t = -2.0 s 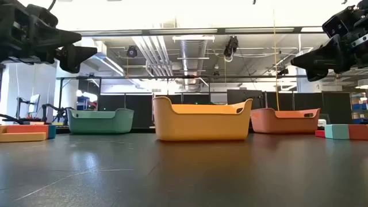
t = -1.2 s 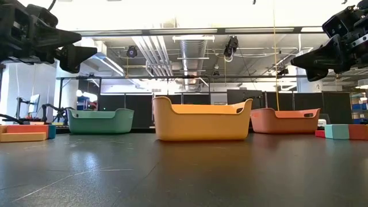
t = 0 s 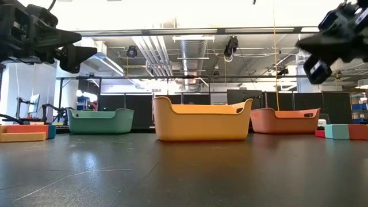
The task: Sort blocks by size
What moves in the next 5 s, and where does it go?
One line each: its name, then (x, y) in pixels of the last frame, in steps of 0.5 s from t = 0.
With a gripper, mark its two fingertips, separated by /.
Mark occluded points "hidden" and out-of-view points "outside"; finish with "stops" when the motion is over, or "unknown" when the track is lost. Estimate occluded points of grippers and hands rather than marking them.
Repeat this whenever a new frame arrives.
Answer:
right gripper: (296, 44)/(299, 46) (342, 13)/(347, 36) outside outside outside outside outside outside outside outside outside

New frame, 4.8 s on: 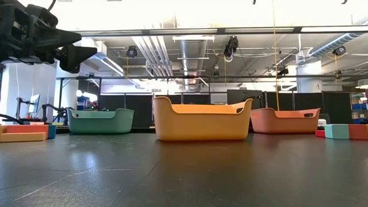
light teal block: hidden hidden (285, 50) (230, 63) (190, 81) hidden hidden hidden hidden hidden hidden
right gripper: outside outside (282, 50)/(268, 44) (224, 64)/(219, 60) (182, 82)/(184, 79) (184, 101)/(186, 99) (192, 123)/(193, 120) (188, 88)/(190, 87) (274, 53)/(273, 49) outside outside

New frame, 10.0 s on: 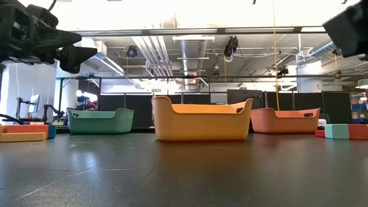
pinkish red block: hidden hidden hidden hidden hidden (309, 83) (240, 96) hidden hidden hidden hidden
right gripper: outside outside outside outside outside (334, 87)/(294, 83) (255, 102)/(235, 98) (215, 122)/(206, 118) (225, 128)/(212, 124) (261, 78)/(257, 72) outside

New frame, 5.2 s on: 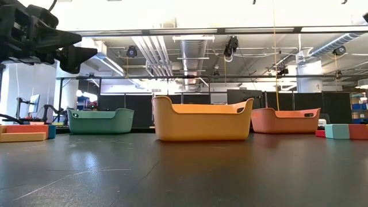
flat yellow-green block: hidden hidden hidden hidden hidden (226, 81) (204, 98) hidden hidden hidden hidden
right gripper: outside outside outside outside outside (221, 81)/(219, 75) (198, 99)/(198, 94) (180, 111)/(181, 108) (181, 107)/(183, 104) (183, 102)/(184, 100) (284, 86)/(281, 81)

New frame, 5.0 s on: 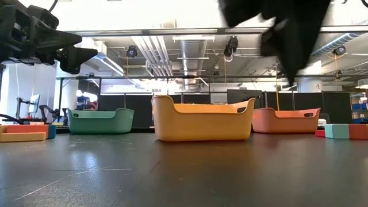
red-orange block: hidden hidden hidden hidden hidden hidden hidden (221, 73) (198, 100) (189, 108) hidden
right gripper: (292, 85)/(288, 79) outside outside outside outside outside outside (213, 71)/(211, 67) (190, 99)/(191, 95) (185, 113)/(186, 109) (190, 121)/(190, 118)

